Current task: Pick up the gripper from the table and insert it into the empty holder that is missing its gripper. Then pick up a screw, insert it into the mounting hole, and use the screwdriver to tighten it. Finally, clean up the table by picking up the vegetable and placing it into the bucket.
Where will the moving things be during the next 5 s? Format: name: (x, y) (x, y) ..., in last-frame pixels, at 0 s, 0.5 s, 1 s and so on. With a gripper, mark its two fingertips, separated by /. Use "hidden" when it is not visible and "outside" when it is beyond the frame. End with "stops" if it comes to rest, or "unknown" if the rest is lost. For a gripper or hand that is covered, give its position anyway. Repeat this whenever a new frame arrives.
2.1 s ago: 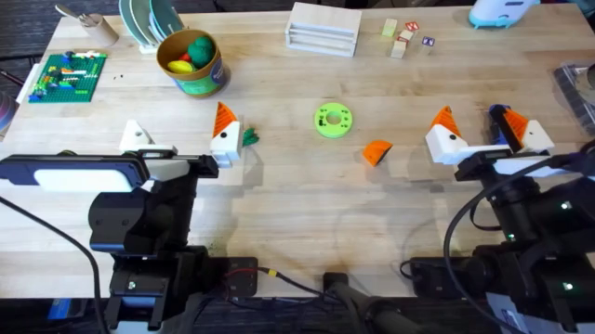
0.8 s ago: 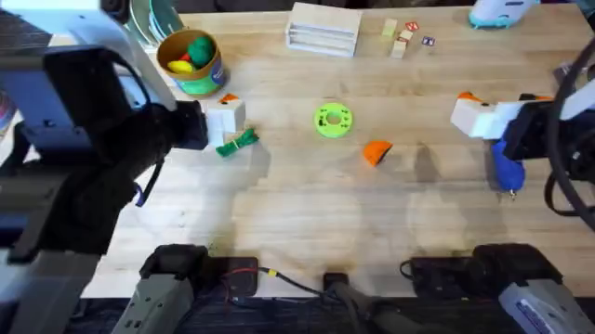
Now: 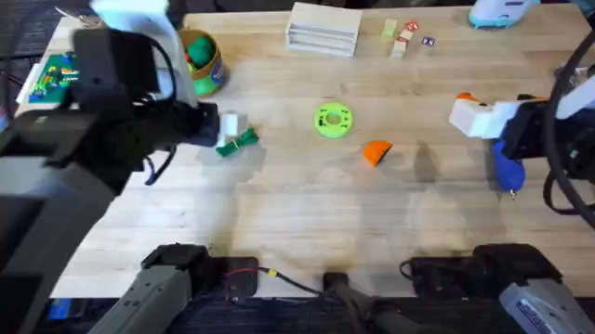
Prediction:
left gripper: (160, 117)/(232, 112) (142, 103)/(229, 95) (124, 90)/(226, 79) (122, 83)/(231, 75) (145, 85)/(249, 91) (153, 92)/(254, 101) (172, 110)/(261, 120) (174, 112)/(261, 122) (174, 112)/(261, 122) (177, 112)/(264, 123) (193, 114)/(276, 136)
right gripper: (458, 95)/(520, 96) (458, 95)/(520, 96) (458, 95)/(520, 96) (458, 95)/(520, 96) (458, 95)/(520, 96) (458, 95)/(520, 96) (458, 95)/(520, 96) (458, 95)/(520, 96) (458, 95)/(520, 96) (456, 93)/(515, 94) (445, 96)/(498, 96)

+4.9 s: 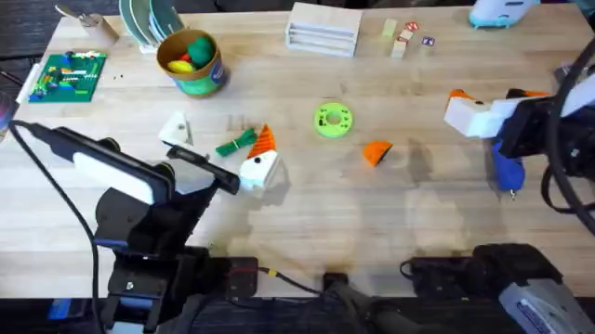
orange gripper finger: (377, 152) (377, 152) (377, 152) (377, 152) (377, 152) (369, 130) (353, 115) (310, 143) (281, 155) (267, 152) (251, 145)
left gripper: (180, 111)/(267, 124) (245, 124)/(312, 184) (260, 135)/(319, 207) (261, 135)/(319, 208) (262, 136)/(319, 209) (262, 136)/(319, 209) (262, 136)/(319, 209) (262, 136)/(319, 208) (260, 136)/(318, 203) (252, 132)/(314, 190) (241, 128)/(308, 176)
right gripper: (453, 91)/(509, 91) (412, 116)/(451, 119) (376, 148)/(395, 154) (372, 149)/(389, 156) (369, 151)/(382, 157) (360, 128)/(369, 138) (344, 111)/(347, 124) (303, 137)/(306, 151) (278, 148)/(282, 162) (262, 143)/(267, 157) (244, 134)/(247, 150)

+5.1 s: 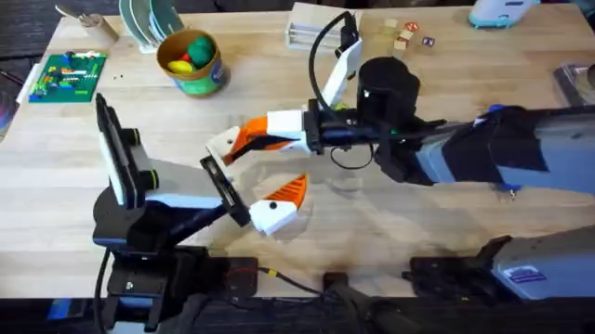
orange gripper finger: (248, 144) (246, 141) (252, 146) (259, 150) (264, 152) stops
left gripper: (239, 127)/(307, 173) (237, 125)/(305, 171) (244, 128)/(311, 180) (274, 140)/(315, 191) (292, 148)/(318, 198) stops
right gripper: (241, 132)/(244, 148) (238, 130)/(241, 147) (242, 133)/(245, 150) (253, 115)/(263, 133) (268, 107)/(282, 123) (289, 111)/(302, 123) (305, 119)/(319, 123) (305, 134)/(325, 121) (311, 129)/(324, 121) (316, 126)/(324, 121) (311, 122)/(316, 120)

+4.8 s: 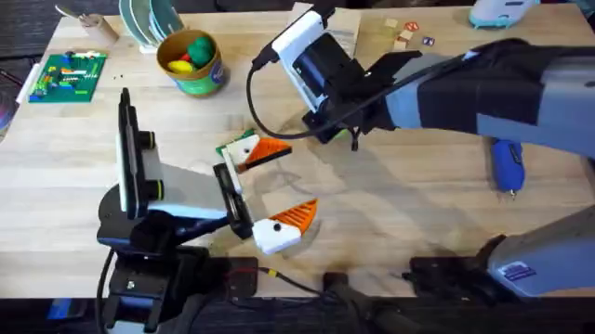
right gripper: (319, 124)/(324, 122) (299, 120)/(304, 117) (280, 115)/(284, 113) (260, 110)/(265, 109) (254, 131)/(258, 128) (247, 151)/(252, 148) (244, 150)/(249, 148) (244, 152)/(249, 149) (245, 152)/(250, 150) (245, 155)/(253, 149) (238, 162)/(264, 145)

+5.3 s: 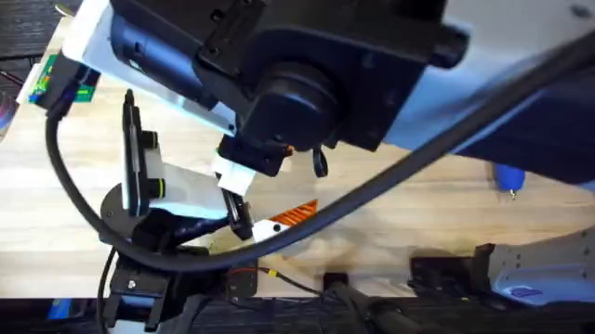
orange gripper finger: (265, 153) (266, 154) (270, 161) (275, 170) (280, 178) stops
small black screw: hidden (248, 151) (251, 158) (254, 167) (257, 176) stops
blue electric screwdriver: (506, 150) (506, 150) (506, 150) (506, 150) (506, 150) (506, 150) (506, 150) (506, 150) (504, 149) (502, 148) (490, 145)
left gripper: (293, 148)/(318, 199) (294, 149)/(318, 199) (297, 156)/(315, 192) (300, 164)/(310, 183) (304, 172)/(306, 174) stops
right gripper: (234, 166)/(271, 142) (243, 124)/(275, 106) (318, 109)/(357, 103) (411, 100)/(457, 109) (503, 91)/(558, 115) (493, 102)/(547, 121) (484, 113)/(537, 127) (474, 124)/(526, 133) (478, 125)/(522, 133) (482, 125)/(518, 134) (475, 123)/(503, 131)

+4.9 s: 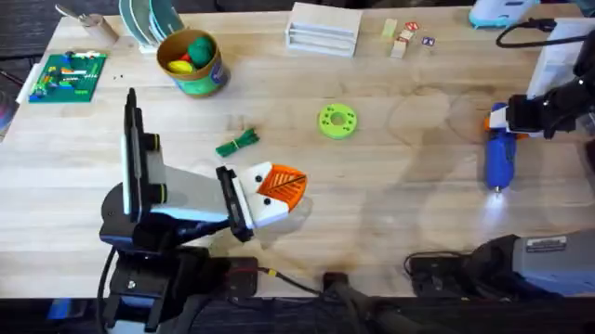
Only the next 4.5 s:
blue electric screwdriver: (500, 148) (451, 133) (401, 119) (351, 105) (302, 90) (252, 76) (241, 83) (237, 89) stops
right gripper: (485, 125)/(514, 135) (433, 114)/(460, 117) (380, 103)/(405, 99) (328, 92)/(351, 81) (276, 81)/(296, 63) (223, 70)/(242, 45) (210, 77)/(228, 52) (207, 85)/(226, 60) stops

